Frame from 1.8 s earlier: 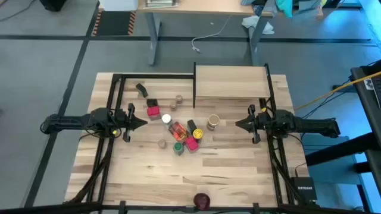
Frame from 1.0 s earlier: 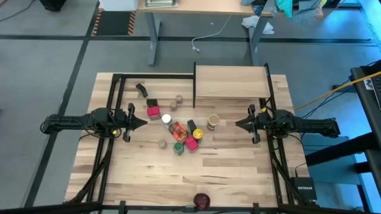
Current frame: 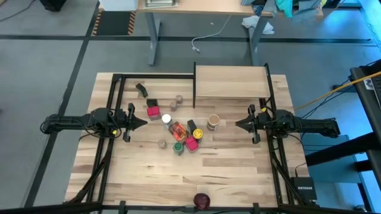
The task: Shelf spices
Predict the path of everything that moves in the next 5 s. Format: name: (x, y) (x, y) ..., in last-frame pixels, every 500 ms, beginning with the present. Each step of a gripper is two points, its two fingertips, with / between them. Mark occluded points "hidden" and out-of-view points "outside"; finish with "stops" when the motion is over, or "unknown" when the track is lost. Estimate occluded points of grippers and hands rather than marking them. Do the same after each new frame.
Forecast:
robot's left gripper: (148, 123)/(148, 123) (148, 123)/(148, 123) (148, 121)/(148, 121) (145, 117)/(145, 117) (142, 111)/(142, 111) (137, 104)/(137, 104) (131, 103)/(131, 103) (135, 104)/(135, 104) stops
robot's right gripper: (235, 125)/(235, 123) (235, 125)/(235, 123) (235, 125)/(235, 123) (235, 125)/(235, 123) (237, 120)/(237, 119) (246, 99)/(247, 96) (236, 99)/(240, 89) (225, 115)/(229, 103) (222, 116)/(227, 104) (218, 127)/(220, 114) (218, 130)/(221, 119)

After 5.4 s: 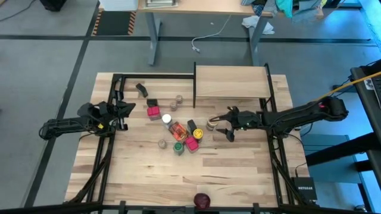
tan-lidded spice jar: (212, 122) (212, 122) (212, 122) (212, 122) (214, 118) (223, 103) (234, 86) (248, 71) (257, 64) stops
robot's right gripper: (216, 129)/(219, 118) (217, 127)/(220, 116) (211, 128)/(215, 117) (206, 125)/(210, 114) (208, 120)/(212, 111) (210, 111)/(215, 103) (223, 89)/(232, 81) (243, 64)/(254, 62) (252, 59)/(262, 59) stops

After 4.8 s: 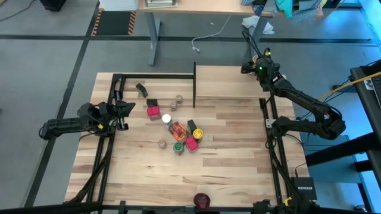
robot's right gripper: (250, 60)/(262, 61) (254, 53)/(267, 54) (241, 56)/(253, 52) (233, 71)/(245, 65) (241, 69)/(253, 65) (245, 70)/(258, 66) (234, 78)/(246, 71) (209, 108)/(215, 97) (196, 127)/(198, 114) (203, 141)/(204, 128) (198, 142)/(199, 129)

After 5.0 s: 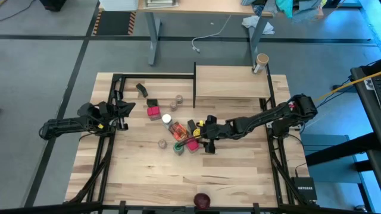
yellow-lidded spice jar: (198, 136) (198, 136) (197, 135) (200, 130) (218, 109) (245, 87) (256, 84) (261, 82) (263, 78) (264, 76) (263, 74)
robot's right gripper: (198, 141)/(199, 129) (196, 139)/(198, 127) (195, 137)/(196, 129) (197, 132)/(199, 124) (215, 107)/(219, 99) (242, 83)/(249, 79) (252, 82)/(261, 80) (259, 79)/(268, 78) (260, 75)/(268, 75) (261, 73)/(269, 73) (259, 71)/(267, 72)

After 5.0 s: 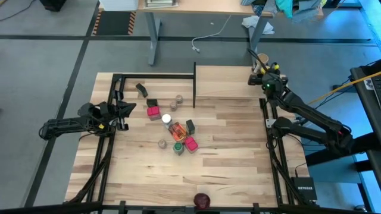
robot's right gripper: (259, 71)/(267, 72) (257, 71)/(265, 71) (257, 70)/(265, 70) (257, 69)/(265, 69) (258, 68)/(266, 69) (257, 68)/(265, 69) (257, 68)/(266, 68) (261, 65)/(272, 66) (259, 63)/(270, 62) (247, 66)/(254, 61) (233, 91)/(234, 81)

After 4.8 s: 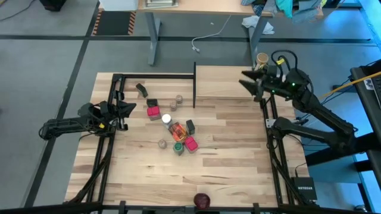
robot's left gripper: (137, 105)/(137, 105) (137, 105)/(137, 105) (136, 104)/(136, 104) (132, 104)/(132, 104) (135, 105)/(135, 105) (136, 106)/(136, 106) (136, 106)/(136, 106) (139, 104)/(139, 104) (150, 105)/(150, 105) (159, 106)/(160, 109) (161, 103)/(163, 111)
robot's right gripper: (239, 81)/(241, 72) (217, 108)/(220, 96) (204, 125)/(206, 112) (201, 136)/(201, 123) (195, 139)/(196, 127) (193, 132)/(196, 121) (191, 130)/(195, 119) stops

